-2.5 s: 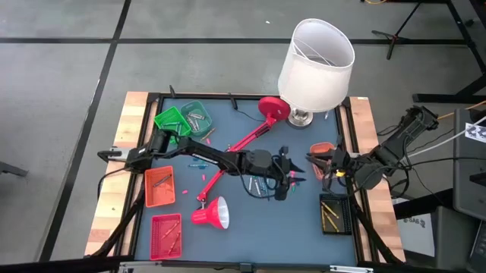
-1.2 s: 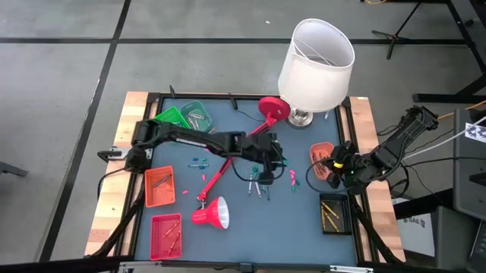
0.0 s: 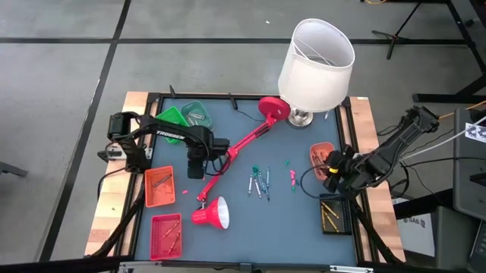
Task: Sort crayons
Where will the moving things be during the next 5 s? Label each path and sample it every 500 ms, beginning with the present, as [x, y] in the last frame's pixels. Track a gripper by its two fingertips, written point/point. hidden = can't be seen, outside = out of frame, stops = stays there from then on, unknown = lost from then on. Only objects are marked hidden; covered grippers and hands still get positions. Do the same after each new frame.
robot's left gripper: [194, 160]/[194, 164] [194, 164]/[194, 167] [195, 163]/[194, 167] [195, 165]/[195, 165] [200, 158]/[200, 159] [192, 133]/[192, 133] [172, 122]/[172, 122] stops
robot's right gripper: [320, 169]/[323, 163] [315, 173]/[318, 167] [305, 174]/[308, 169] [291, 179]/[294, 174] [274, 172]/[278, 169] [266, 168]/[271, 165] [264, 171]/[269, 169] [264, 171]/[269, 168] [263, 179]/[268, 175] [265, 169]/[270, 167] [266, 175]/[271, 173]

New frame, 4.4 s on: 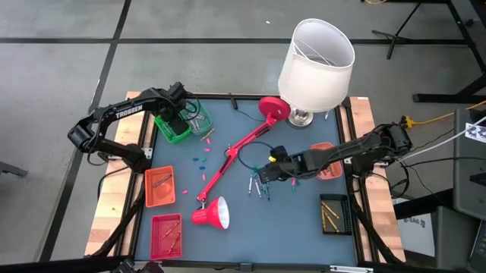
robot's left gripper: [172, 119]/[175, 122] [172, 118]/[176, 122] [173, 119]/[176, 122] [173, 119]/[176, 122] [177, 120]/[180, 123] [202, 132]/[203, 136] [226, 141]/[224, 146] [232, 137]/[231, 143] [234, 133]/[233, 139] [242, 136]/[241, 143] [241, 140]/[241, 141]
robot's right gripper: [264, 169]/[270, 167] [266, 174]/[271, 172] [267, 175]/[272, 173] [270, 173]/[270, 173] [268, 170]/[269, 169] [248, 148]/[248, 147] [238, 135]/[239, 134] [236, 135]/[237, 134] stops

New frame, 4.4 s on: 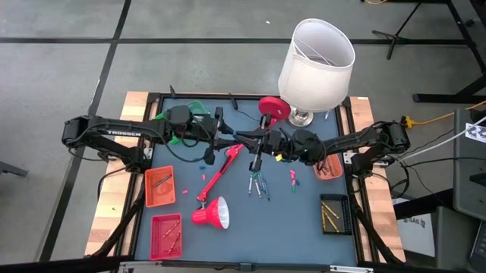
robot's left gripper: [242, 136]/[241, 142] [241, 140]/[241, 141] [241, 141]/[241, 142] [237, 144]/[237, 144] [205, 142]/[205, 142] [173, 127]/[173, 127] [167, 121]/[170, 124] [193, 122]/[196, 125] [209, 136]/[211, 139] [207, 139]/[209, 141] [203, 136]/[205, 138]
robot's right gripper: [235, 134]/[235, 133] [233, 136]/[234, 134] [233, 137]/[233, 135] [232, 140]/[234, 134] [242, 155]/[244, 149] [250, 159]/[252, 153] stops

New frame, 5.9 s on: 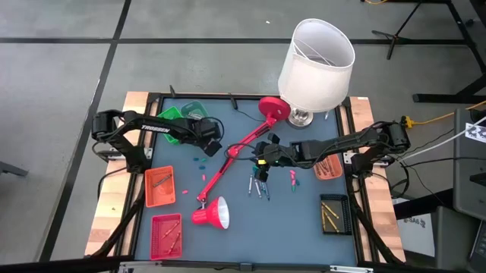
robot's left gripper: [202, 137]/[205, 140] [202, 139]/[204, 141] [203, 141]/[205, 143] [204, 142]/[204, 142] [207, 142]/[207, 142] [228, 144]/[228, 144] [248, 145]/[248, 145] [248, 149]/[248, 149] stops
robot's right gripper: [250, 159]/[252, 153] [250, 159]/[252, 153] [250, 159]/[252, 153] [250, 159]/[252, 153] [252, 158]/[255, 152] [256, 152]/[259, 146] [256, 146]/[260, 142] [256, 144]/[260, 140] [252, 142]/[257, 138] [252, 142]/[254, 140] [251, 144]/[252, 144]

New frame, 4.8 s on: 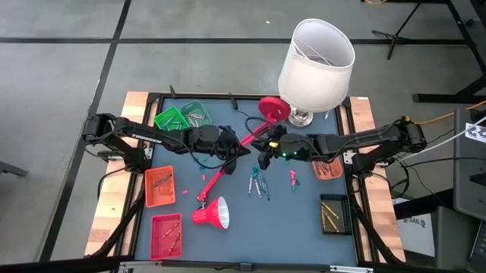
yellow crayon: [251, 150] [250, 150] hidden hidden hidden [336, 221] stops
robot's left gripper: [250, 152]/[251, 152] [250, 151]/[251, 154] [247, 153]/[248, 157] [247, 154]/[248, 157] [247, 154]/[248, 157] [247, 154]/[248, 157] [247, 155]/[247, 159] [227, 155]/[227, 159] [218, 157]/[218, 161] stops
robot's right gripper: [252, 143]/[253, 142] [251, 148]/[251, 148] [275, 184]/[276, 184] [319, 209]/[319, 209] [330, 217]/[331, 214] [308, 203]/[310, 199] [282, 189]/[284, 186] [267, 195]/[269, 191] [262, 192]/[268, 185] [264, 196]/[269, 189] [268, 193]/[271, 188]

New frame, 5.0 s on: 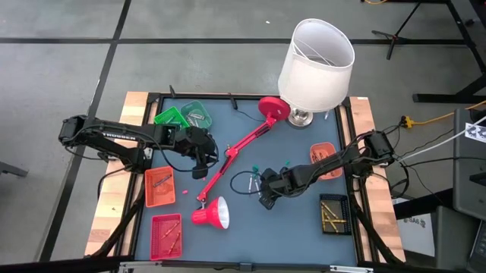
gray-wrapped crayon: [257, 188] [248, 201] [240, 212] stops
robot's left gripper: [218, 157]/[218, 161] [218, 157]/[218, 161] [219, 158]/[219, 161] [223, 173]/[222, 177] [223, 172]/[222, 176] [230, 170]/[229, 175] [234, 168]/[233, 172] stops
robot's right gripper: [268, 193]/[271, 188] [271, 190]/[271, 190] [271, 191]/[272, 190] [272, 190]/[273, 189] [266, 180]/[267, 179] [239, 170]/[239, 168] [236, 169]/[237, 167] [236, 169]/[237, 167] [235, 174]/[236, 173] stops

